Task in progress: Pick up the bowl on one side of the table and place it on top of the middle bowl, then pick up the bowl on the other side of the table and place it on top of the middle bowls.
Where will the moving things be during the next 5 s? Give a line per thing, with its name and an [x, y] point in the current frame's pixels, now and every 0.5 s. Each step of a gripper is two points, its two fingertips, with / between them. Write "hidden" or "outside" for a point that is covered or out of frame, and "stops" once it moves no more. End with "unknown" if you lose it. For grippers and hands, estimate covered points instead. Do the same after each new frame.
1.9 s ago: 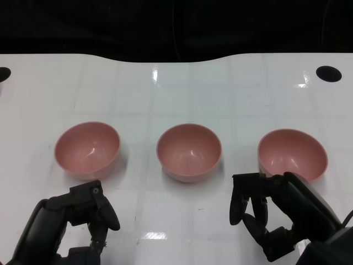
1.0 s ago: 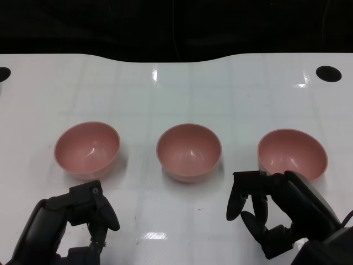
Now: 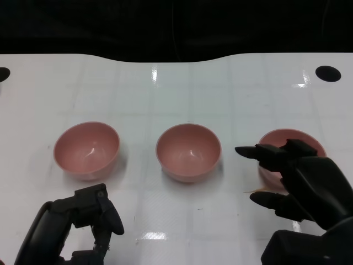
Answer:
pink bowl: [292, 158] [292, 158] [293, 158] [293, 159] [293, 155] [290, 135] [277, 108] [239, 98] [201, 116] [193, 139] [192, 152]
left gripper: [106, 222]/[121, 234] [111, 224]/[127, 235] [112, 223]/[128, 234] [113, 222]/[129, 234] [113, 221]/[130, 233] [114, 221]/[130, 233] [114, 222]/[131, 234] [116, 224]/[132, 236] [119, 226]/[136, 239] [123, 230]/[139, 242] [127, 232]/[143, 244]
right gripper: [250, 197]/[235, 149] [271, 194]/[260, 133] [274, 194]/[265, 146] [276, 194]/[270, 160] [276, 190]/[274, 167] [272, 168]/[271, 149] [257, 143]/[255, 123] [224, 139]/[226, 121] [196, 155]/[194, 134] [193, 176]/[185, 155] [191, 184]/[182, 162]

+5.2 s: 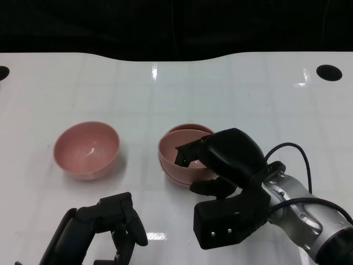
left gripper: [129, 233]/[145, 245] [129, 234]/[145, 246] [129, 236]/[145, 248] [128, 238]/[144, 250] [129, 238]/[145, 250] [128, 237]/[144, 249] [125, 236]/[141, 246] [123, 234]/[138, 244] [121, 232]/[135, 242] [116, 230]/[130, 240] [117, 228]/[128, 224]
right gripper: [190, 188]/[180, 166] [186, 187]/[171, 160] [183, 191]/[161, 147] [185, 198]/[162, 143] [186, 198]/[164, 136] [189, 198]/[167, 132] [192, 200]/[172, 133] [202, 203]/[184, 141] [218, 198]/[200, 160] [243, 197]/[227, 199] [257, 204]/[244, 214]

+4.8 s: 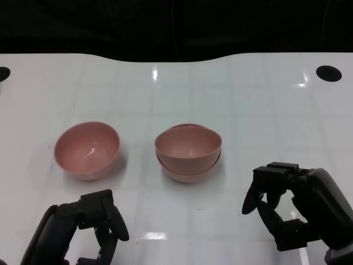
pink bowl: [87, 151] [87, 151] [87, 151] [87, 151] [87, 151] [87, 151] [82, 153] [80, 141] [91, 120] [111, 95] [146, 83]
left gripper: [113, 229]/[126, 240] [122, 227]/[130, 200] [114, 210]/[118, 159] [102, 192]/[104, 139] [99, 186]/[101, 148] [97, 181]/[99, 158] [92, 182]/[94, 162] [97, 171]/[95, 152] [111, 154]/[108, 134] [129, 133]/[125, 113] [156, 123]/[151, 100]

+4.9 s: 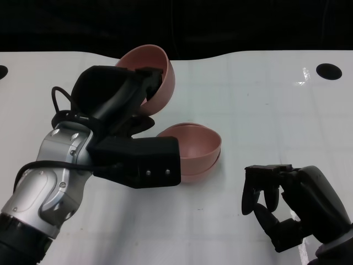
pink bowl: [142, 81] [163, 90] [173, 109] [177, 118] [191, 139] [195, 140] stops
left gripper: [154, 121]/[148, 99] [165, 130]/[162, 103] [169, 145]/[171, 118] [171, 154]/[176, 127] [173, 160]/[184, 143] [176, 159]/[195, 130] [180, 162]/[205, 112] [169, 173]/[194, 111] [154, 185]/[178, 142] [138, 197]/[161, 180] [121, 208]/[145, 218]
right gripper: [255, 204]/[244, 214] [253, 206]/[242, 215] [251, 206]/[240, 216] [250, 206]/[239, 216] [249, 207]/[238, 217] [249, 207]/[238, 217] [249, 208]/[238, 218] [249, 208]/[238, 218] [249, 207]/[238, 217] stops

